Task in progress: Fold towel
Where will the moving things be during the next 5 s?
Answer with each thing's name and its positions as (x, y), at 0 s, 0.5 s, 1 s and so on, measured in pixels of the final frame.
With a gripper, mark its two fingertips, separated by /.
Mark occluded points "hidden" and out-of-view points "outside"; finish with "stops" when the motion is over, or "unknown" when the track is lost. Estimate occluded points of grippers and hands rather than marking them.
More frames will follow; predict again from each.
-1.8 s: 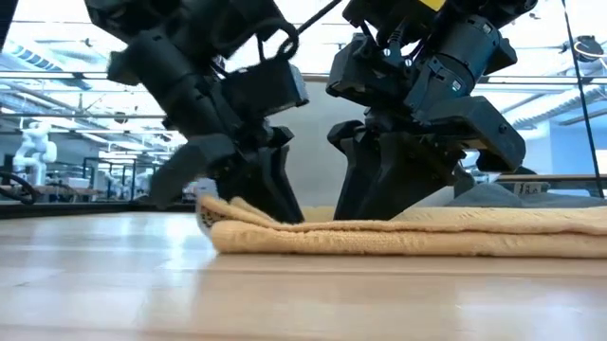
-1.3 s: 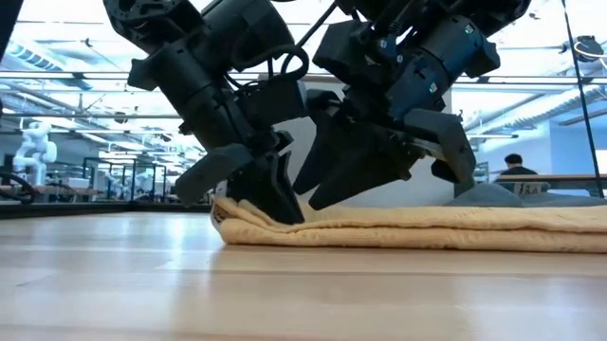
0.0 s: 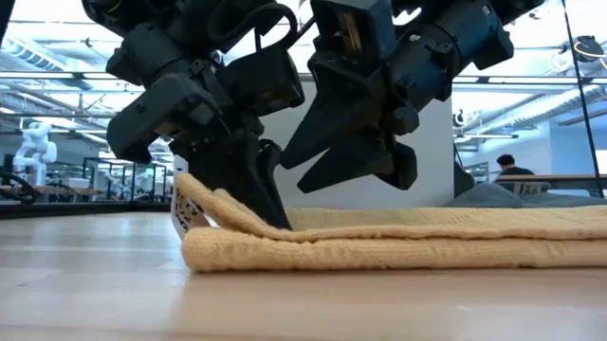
yellow towel: (408, 238) (415, 238) (420, 237) (422, 235) (414, 232) (406, 230) (400, 230) (389, 228) stops
robot's left gripper: (269, 263)/(260, 267) (295, 247)/(287, 251) (303, 241)/(297, 245) (304, 240)/(299, 244) (271, 257)/(265, 262) (241, 266)/(235, 272) (251, 230)/(245, 235) (221, 141)/(206, 137) (196, 147)/(144, 153) (205, 222)/(148, 263) (213, 217)/(170, 260)
robot's right gripper: (284, 163)/(297, 185) (285, 164)/(297, 184) (285, 164)/(297, 184) (285, 164)/(297, 185) (315, 210)/(316, 207) (417, 258)/(394, 246) (378, 182)/(358, 173) (413, 156)/(383, 155) (397, 117)/(368, 123) (353, 110)/(336, 115) (355, 179)/(348, 174)

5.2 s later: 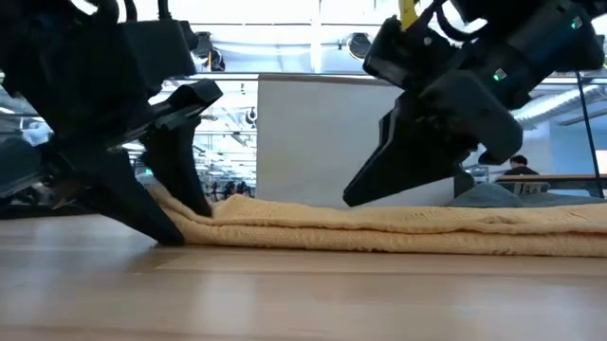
yellow towel: (393, 227) (397, 226) (398, 219) (402, 218) (409, 218) (420, 224) (428, 229) (433, 231) (436, 233) (440, 234) (432, 237)
robot's left gripper: (206, 229)/(178, 256) (206, 217)/(205, 218) (240, 138)/(239, 139) (307, 103)/(306, 104) (321, 95)/(320, 97) (359, 115)/(357, 117) (385, 190)/(382, 194) (395, 197)/(386, 205) (453, 128)/(422, 166) (384, 147)/(366, 196) (349, 215)/(319, 251)
robot's right gripper: (350, 201)/(348, 196) (342, 195)/(342, 193) (303, 241)/(306, 238) (249, 228)/(255, 223) (375, 153)/(370, 153) (431, 214)/(424, 207) (472, 169)/(463, 165) (395, 142)/(397, 136) (388, 142)/(390, 136) (397, 150)/(396, 146) (475, 209)/(459, 210)

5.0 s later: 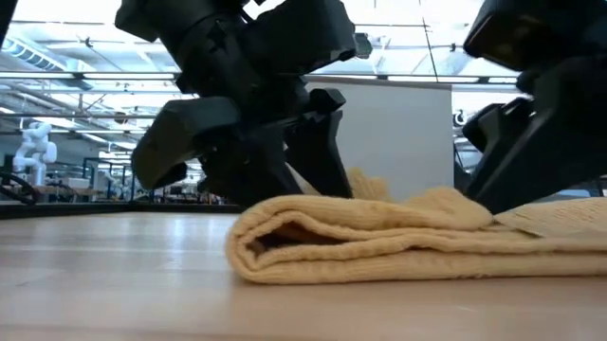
yellow towel: (432, 237) (400, 242) (394, 244) (386, 241) (384, 240) (384, 239) (384, 240) (390, 239) (398, 240) (405, 243) (413, 245)
robot's left gripper: (349, 215)/(319, 251) (333, 234)/(269, 275) (357, 186)/(299, 224) (302, 187)/(266, 221) (304, 202)/(273, 232) (312, 200)/(283, 230) (333, 191)/(308, 220) (336, 185)/(307, 216) (339, 183)/(312, 213) (337, 183)/(309, 213) (334, 184)/(306, 215)
robot's right gripper: (475, 209)/(459, 210) (403, 155)/(399, 153) (341, 140)/(341, 140) (323, 177)/(323, 174) (343, 186)/(338, 182) (471, 126)/(421, 131) (458, 149)/(379, 141) (422, 207)/(381, 187) (428, 240)/(399, 218) (408, 230)/(407, 229) (458, 158)/(458, 158)

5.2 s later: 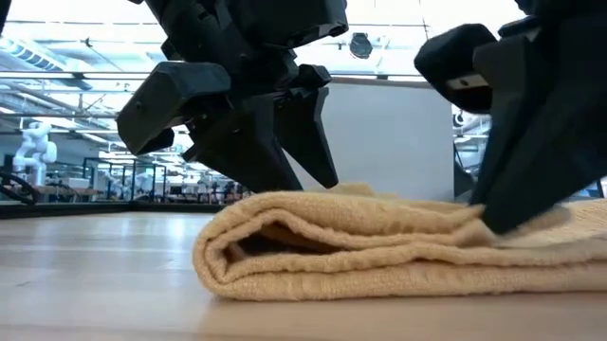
yellow towel: (415, 246) (417, 246) (419, 246) (419, 246) (419, 246) (427, 246) (413, 240) (383, 229) (364, 222) (360, 220) (351, 208)
robot's left gripper: (334, 184)/(306, 215) (337, 182)/(311, 212) (371, 166)/(354, 187) (391, 196)/(379, 220) (400, 206)/(389, 231) (403, 205)/(392, 229) (403, 204)/(393, 228) (396, 139)/(397, 163) (264, 126)/(252, 149) (194, 223)/(167, 250) (243, 220)/(230, 239)
robot's right gripper: (482, 216)/(482, 215) (538, 221)/(482, 199) outside outside outside outside outside (466, 28)/(466, 28) (462, 16)/(462, 16) (436, 20)/(435, 19) (346, 33)/(345, 33)

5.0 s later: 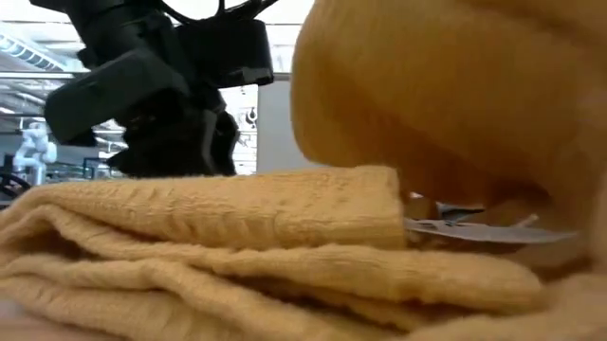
yellow towel: (351, 208) (346, 204) (346, 232) (341, 227) (345, 243) (349, 244) (352, 241) (384, 230) (383, 221) (370, 217) (366, 215)
robot's left gripper: (243, 220)/(230, 239) (262, 210)/(254, 226) (266, 209)/(259, 224) (265, 209)/(258, 225) (277, 206)/(273, 222) (284, 161)/(285, 177) (283, 118)/(266, 99) (276, 233)/(254, 248) (293, 193)/(280, 223) (312, 129)/(299, 141) (298, 210)/(262, 247)
robot's right gripper: (346, 33)/(345, 33) (271, 96)/(270, 95) (260, 177)/(242, 138) outside (282, 196)/(263, 152) (278, 128)/(269, 99) (470, 182)/(396, 155) (446, 245)/(392, 218) (380, 229)/(361, 204) (405, 117)/(377, 109) (487, 239)/(429, 206)

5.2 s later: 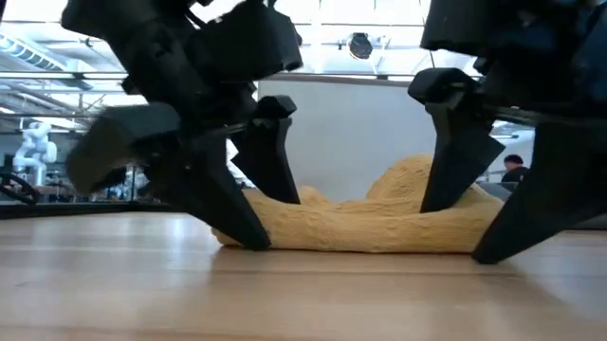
yellow towel: (365, 214) (360, 209) (360, 185) (356, 92) (349, 40) (340, 72) (339, 112) hidden hidden hidden hidden
robot's left gripper: (299, 215)/(266, 250) (305, 225)/(300, 233) (312, 164)/(310, 166) (310, 3)/(310, 5) outside (307, 25)/(307, 26) (305, 92)/(305, 93) (306, 131)/(306, 132) (321, 129)/(318, 132) (340, 82)/(336, 83) (372, 23)/(366, 25)
robot's right gripper: (475, 264)/(427, 223) (425, 254)/(415, 238) (421, 207)/(421, 206) (405, 17)/(405, 16) outside (369, 22)/(369, 22) (358, 88)/(358, 88) (373, 127)/(371, 127) (385, 127)/(379, 131) (394, 62)/(386, 69) (461, 62)/(453, 74)

